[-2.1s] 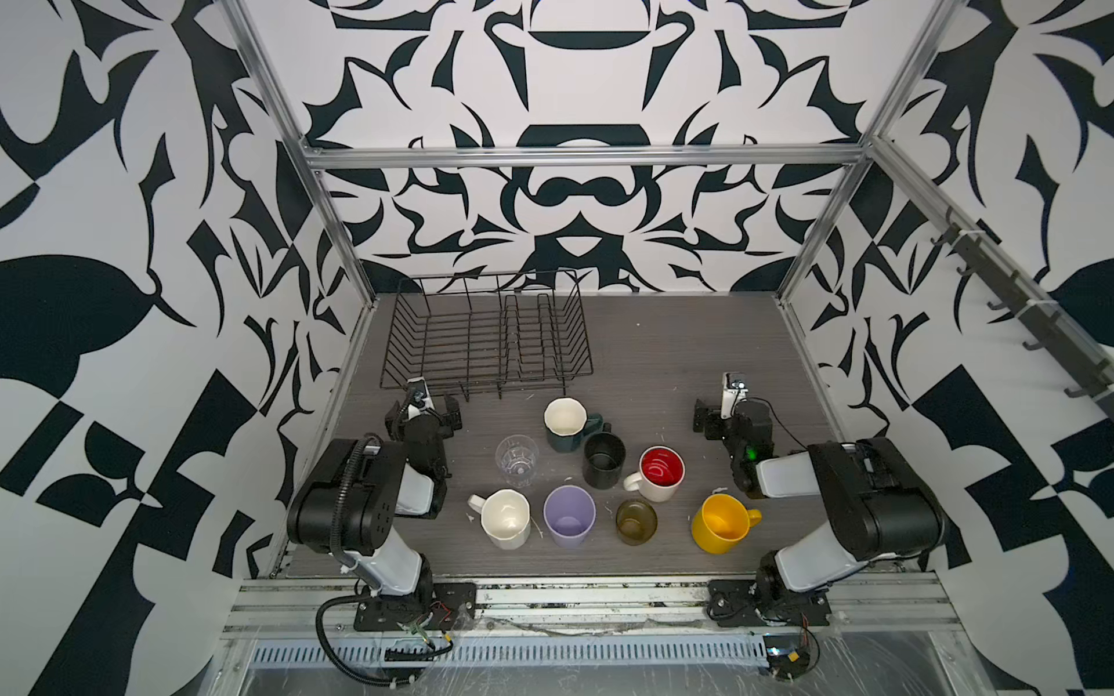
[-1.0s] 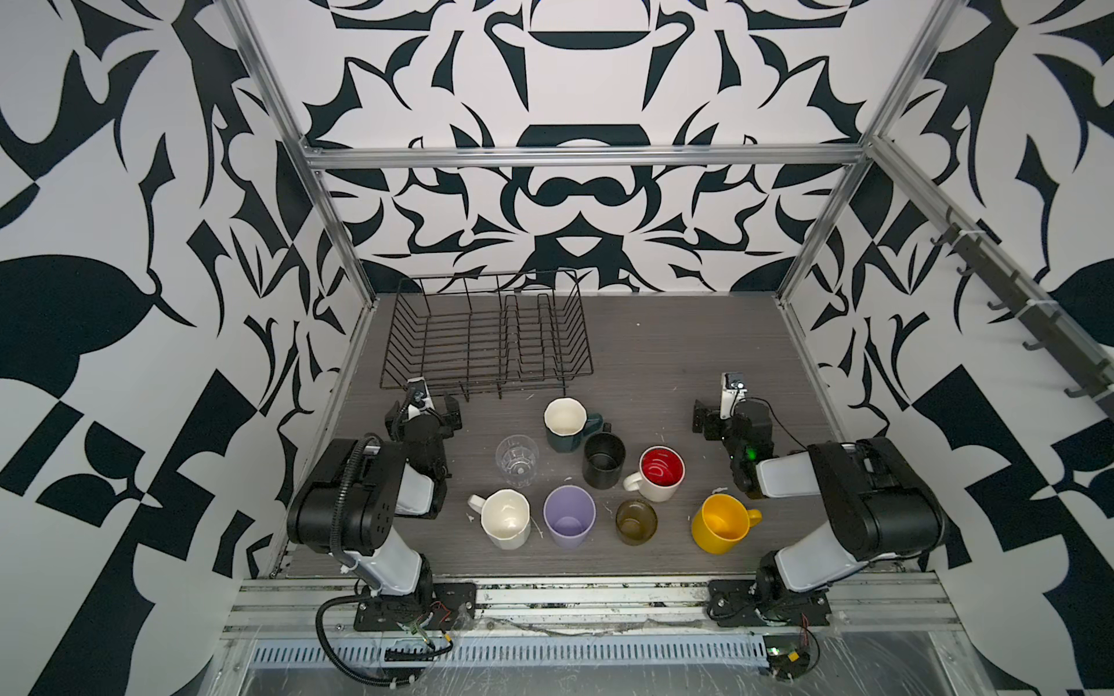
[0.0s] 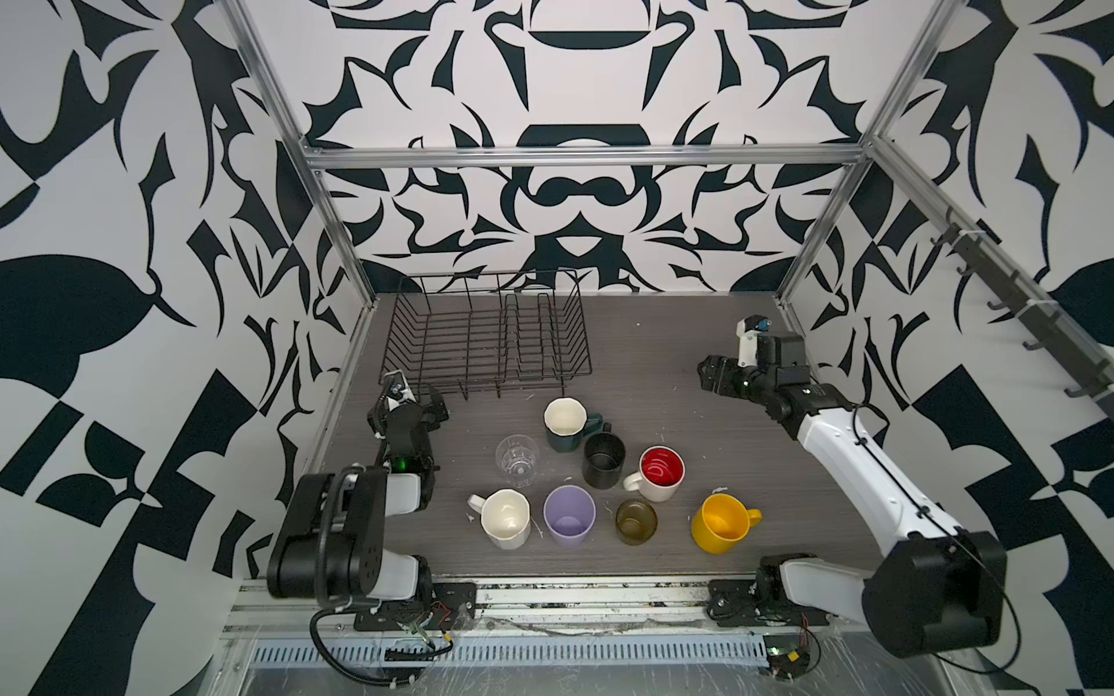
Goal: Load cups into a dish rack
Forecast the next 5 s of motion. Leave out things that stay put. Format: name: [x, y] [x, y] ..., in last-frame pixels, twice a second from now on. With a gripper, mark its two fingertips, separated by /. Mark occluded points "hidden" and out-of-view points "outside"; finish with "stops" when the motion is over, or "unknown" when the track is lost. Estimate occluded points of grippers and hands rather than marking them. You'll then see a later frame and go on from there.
white mug with red interior: [658, 473] [658, 473] [658, 473] [658, 473] [658, 473] [660, 468] [671, 458] [675, 427] [651, 372] [617, 358] [591, 357]
left gripper: [379, 400]/[433, 390] [371, 381]/[411, 360] [385, 354]/[418, 343] [388, 341]/[418, 332] [395, 347]/[426, 337] [394, 343]/[423, 334] [401, 334]/[429, 330] [425, 332]/[453, 332] [453, 343]/[480, 341] [497, 362]/[522, 367] [521, 368]/[548, 382]
right gripper: [701, 365]/[735, 360] [689, 416]/[717, 402] [672, 442]/[696, 427] [668, 452]/[690, 440] [666, 461]/[685, 450] [668, 463]/[681, 456] [680, 457]/[688, 452] [688, 427]/[694, 421] [670, 376]/[675, 367] [632, 363]/[639, 355] [609, 360]/[615, 352]

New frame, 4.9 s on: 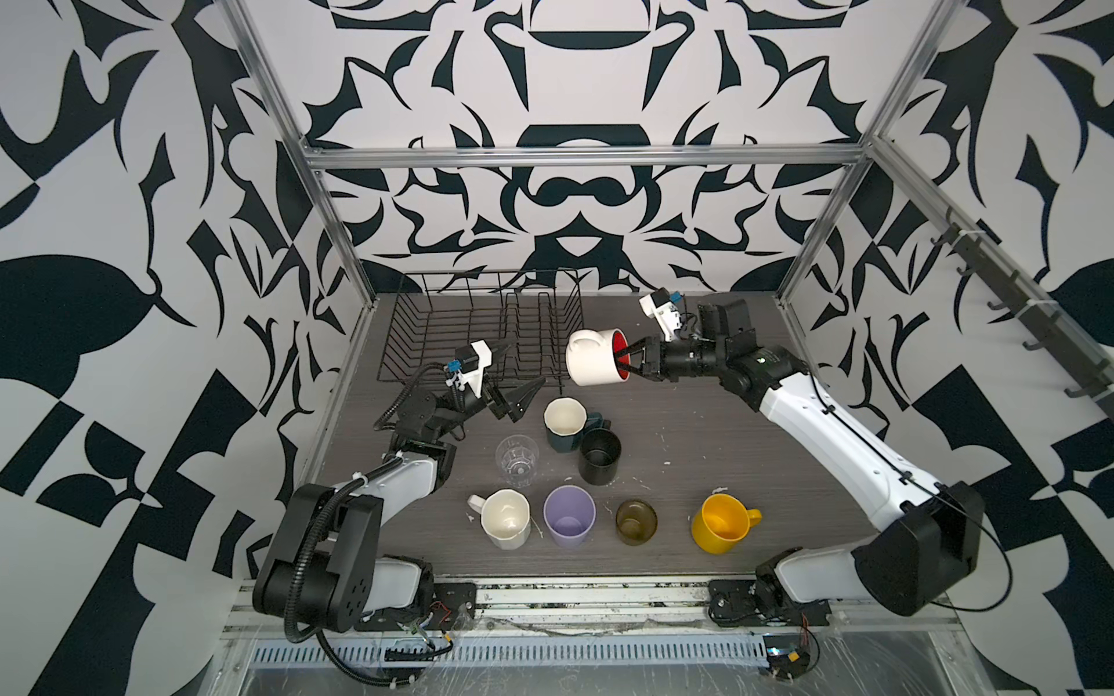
white mug with red interior: [597, 357] [576, 358] [560, 364] [551, 367] [544, 369] [538, 370] [539, 370] [539, 366] [536, 341] [522, 311] [512, 299]
left gripper: [519, 367]/[545, 381] [527, 369]/[555, 385] [533, 370]/[561, 391] [535, 370]/[563, 394] [537, 370]/[563, 395] [538, 369]/[564, 397] [539, 368]/[563, 396] [541, 364]/[562, 391] [538, 345]/[562, 365] [519, 309]/[544, 324] [507, 293]/[533, 304]
right gripper: [614, 360]/[620, 351] [595, 360]/[601, 353] [580, 364]/[585, 356] [572, 366]/[577, 358] [566, 368]/[571, 360] [561, 369]/[564, 362] [560, 371]/[563, 360] [564, 372]/[565, 355] [587, 357]/[588, 346] [637, 346]/[631, 335] [654, 349]/[645, 339]

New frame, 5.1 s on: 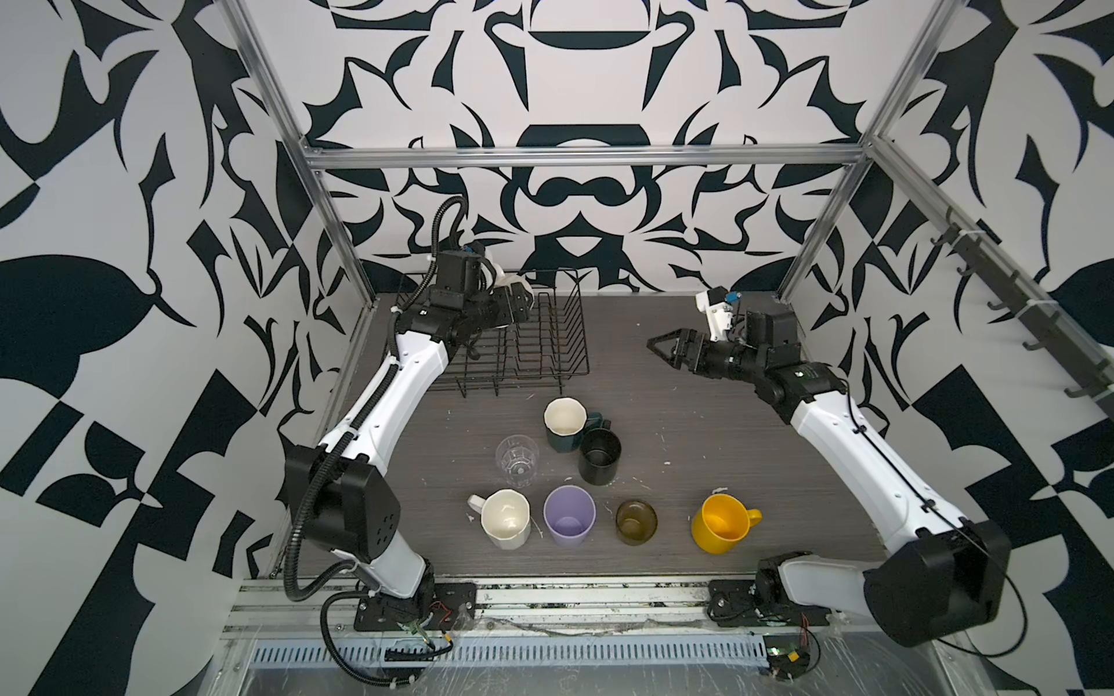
right gripper: [654, 351]/[646, 341] [659, 359]/[652, 348] [661, 368]/[653, 359] [663, 379]/[654, 370] [663, 381]/[654, 372] [661, 382]/[653, 373] stops

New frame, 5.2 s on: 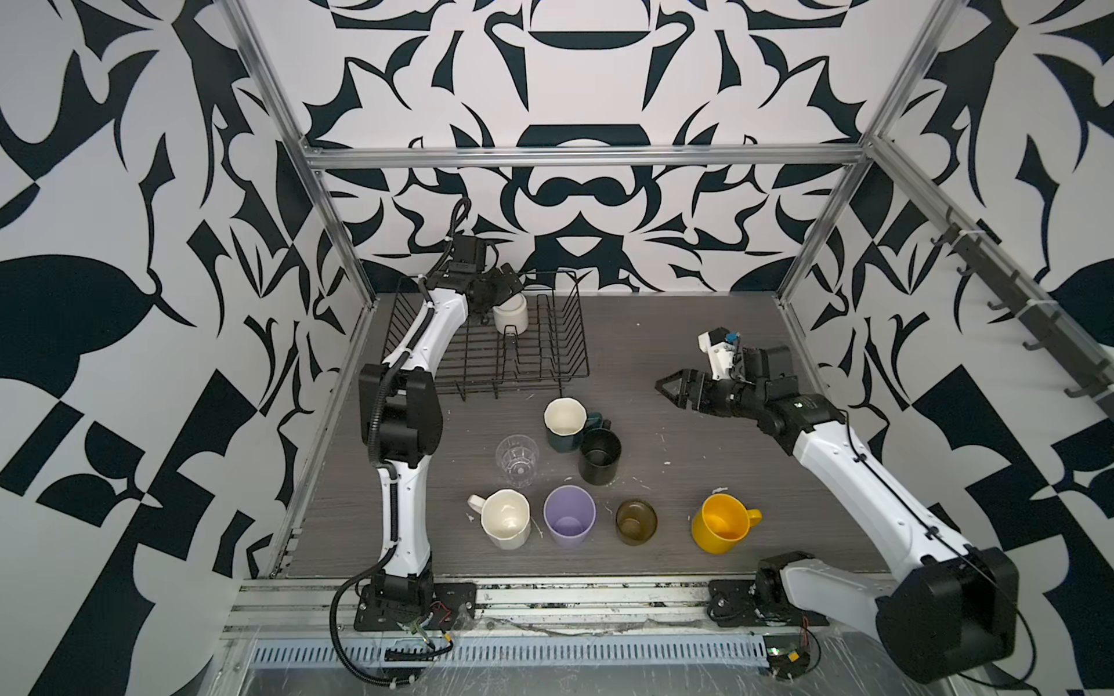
yellow mug: [722, 524] [722, 524] [722, 524] [721, 524] [719, 524] [719, 516] [718, 478] [700, 393] [656, 350] [630, 345] [603, 353]
left gripper: [487, 278]/[519, 282] [480, 270]/[513, 270] [458, 327]/[486, 334] [457, 329]/[484, 336] [456, 330]/[482, 339] [456, 331]/[482, 339] [458, 332]/[485, 340] [475, 341]/[505, 348] [507, 355]/[538, 365] [534, 365]/[564, 386] [543, 363]/[571, 388]
right gripper: [661, 391]/[656, 383] [660, 418]/[656, 404] [682, 458]/[688, 440] [686, 485]/[694, 472] [690, 513]/[700, 503] [692, 514]/[700, 508] [692, 480]/[698, 476] [682, 397]/[688, 390] [654, 350]/[649, 341] [635, 343]/[630, 334] [612, 349]/[607, 341]

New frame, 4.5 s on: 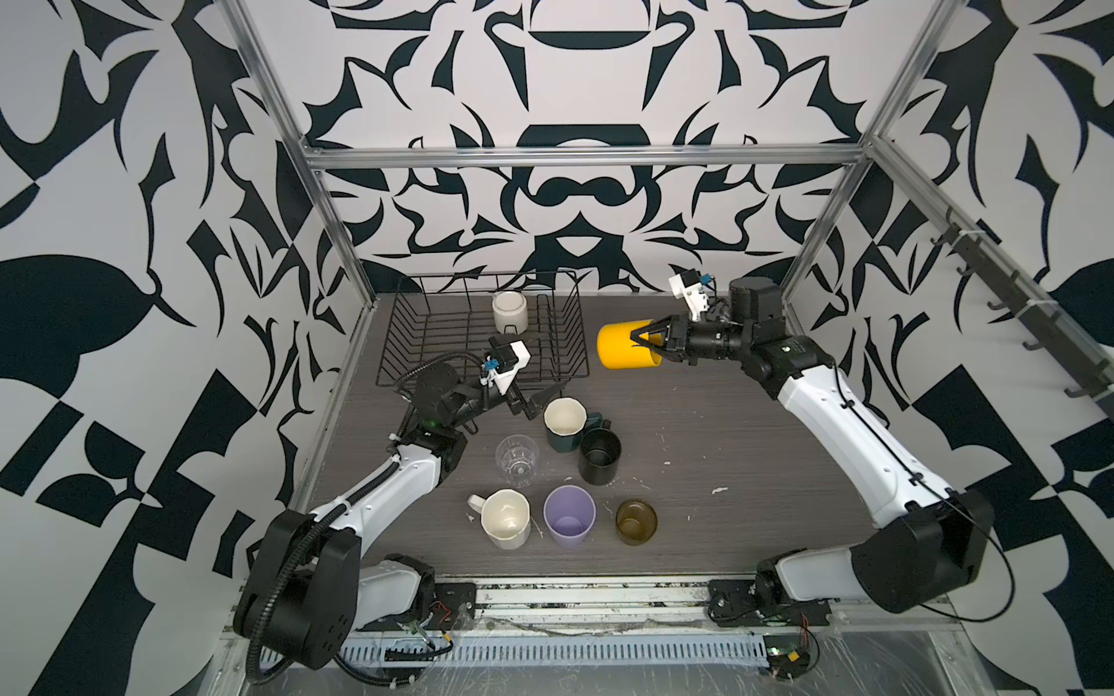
yellow mug: [630, 345] [603, 353] [579, 361] [570, 365] [566, 365] [562, 365] [561, 365] [559, 364] [563, 368] [557, 338] [530, 318]
left gripper: [534, 365]/[564, 386] [543, 363]/[571, 388] [550, 362]/[577, 390] [550, 362]/[578, 390] [549, 361]/[577, 390] [548, 360]/[576, 390] [549, 360]/[575, 387] [550, 360]/[573, 385] [554, 363]/[577, 390] [550, 333]/[574, 359] [523, 311]/[547, 333]
right gripper: [635, 343]/[630, 334] [612, 349]/[607, 341] [591, 354]/[586, 347] [582, 358]/[577, 351] [579, 357]/[574, 351] [576, 357]/[571, 350] [574, 355]/[569, 348] [571, 354]/[566, 347] [571, 362]/[564, 348] [628, 344]/[620, 333] [651, 351]/[642, 340]

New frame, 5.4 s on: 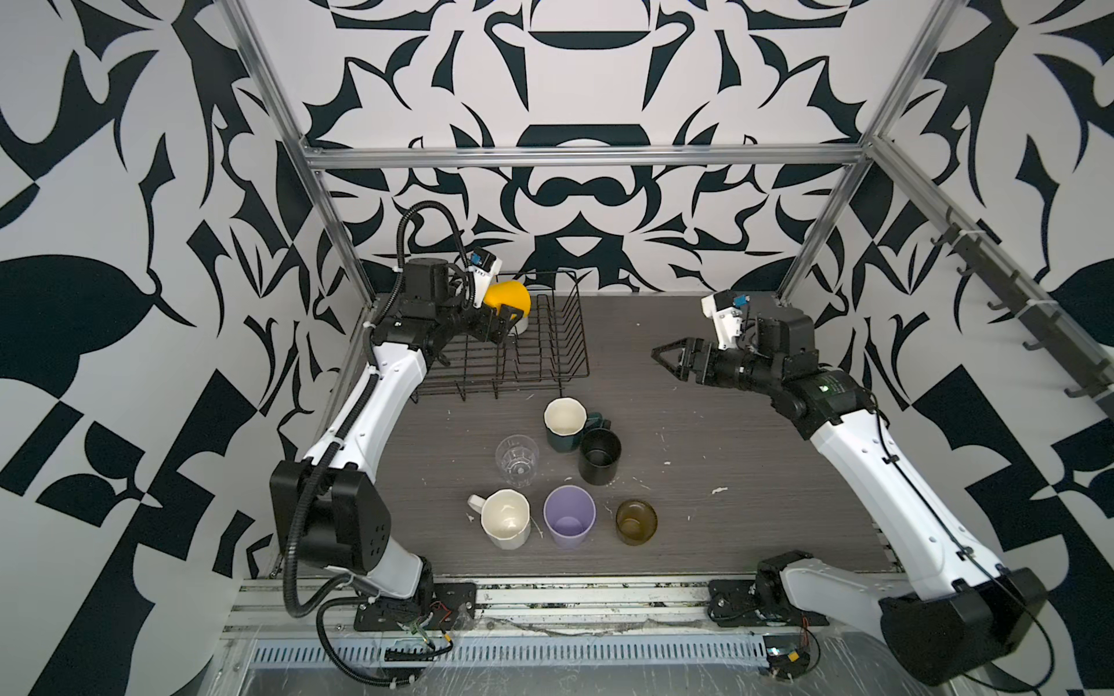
yellow mug: [505, 306] [493, 313] [494, 321] [496, 329] [499, 335] stops
left gripper: [498, 298]/[520, 315] [489, 299]/[512, 315] [491, 306]/[513, 323] [494, 313]/[515, 330] [496, 318]/[517, 334] stops
right gripper: [660, 362]/[651, 351] [661, 367]/[653, 357] [661, 373]/[654, 363] [661, 378]/[654, 367] [660, 381]/[653, 370] stops

